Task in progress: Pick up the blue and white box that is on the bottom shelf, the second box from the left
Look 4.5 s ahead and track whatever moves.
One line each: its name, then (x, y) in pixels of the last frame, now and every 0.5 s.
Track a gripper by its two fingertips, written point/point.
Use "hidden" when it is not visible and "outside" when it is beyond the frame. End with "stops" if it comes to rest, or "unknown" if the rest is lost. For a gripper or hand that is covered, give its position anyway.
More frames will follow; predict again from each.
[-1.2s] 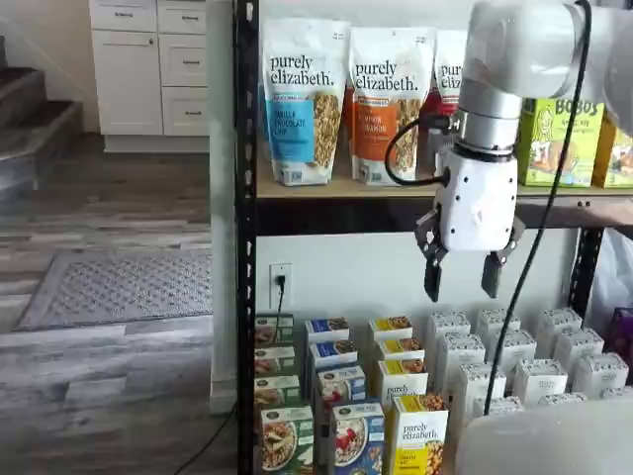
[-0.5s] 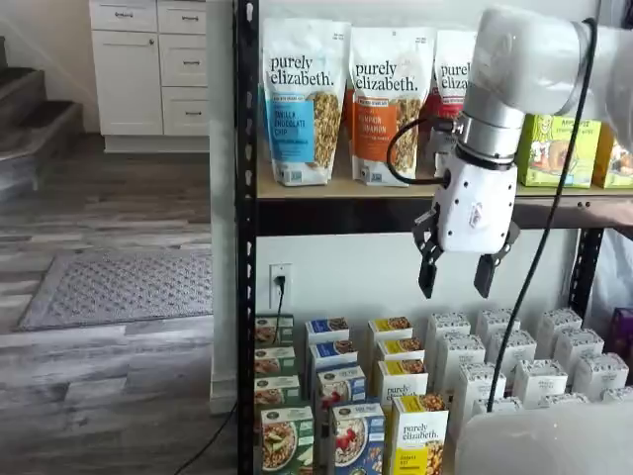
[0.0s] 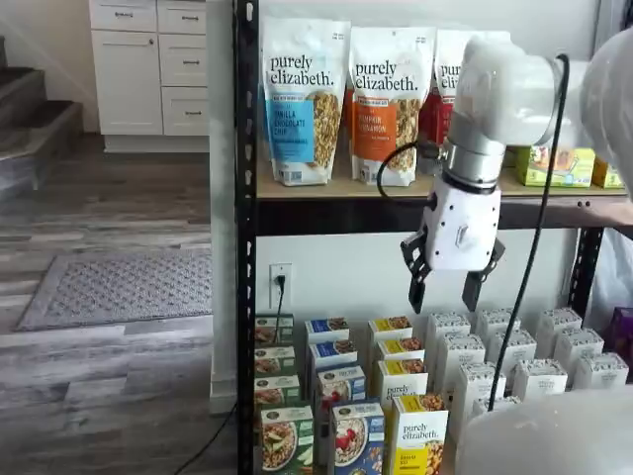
robot gripper: (416, 312)/(470, 310) (404, 341)/(456, 340) (392, 367)/(442, 365) (380, 392)/(428, 390) (370, 410)/(417, 407) (364, 417)/(409, 413) (360, 422)/(404, 417) (357, 426)/(400, 421) (357, 430)/(399, 425) (356, 432)/(398, 427)

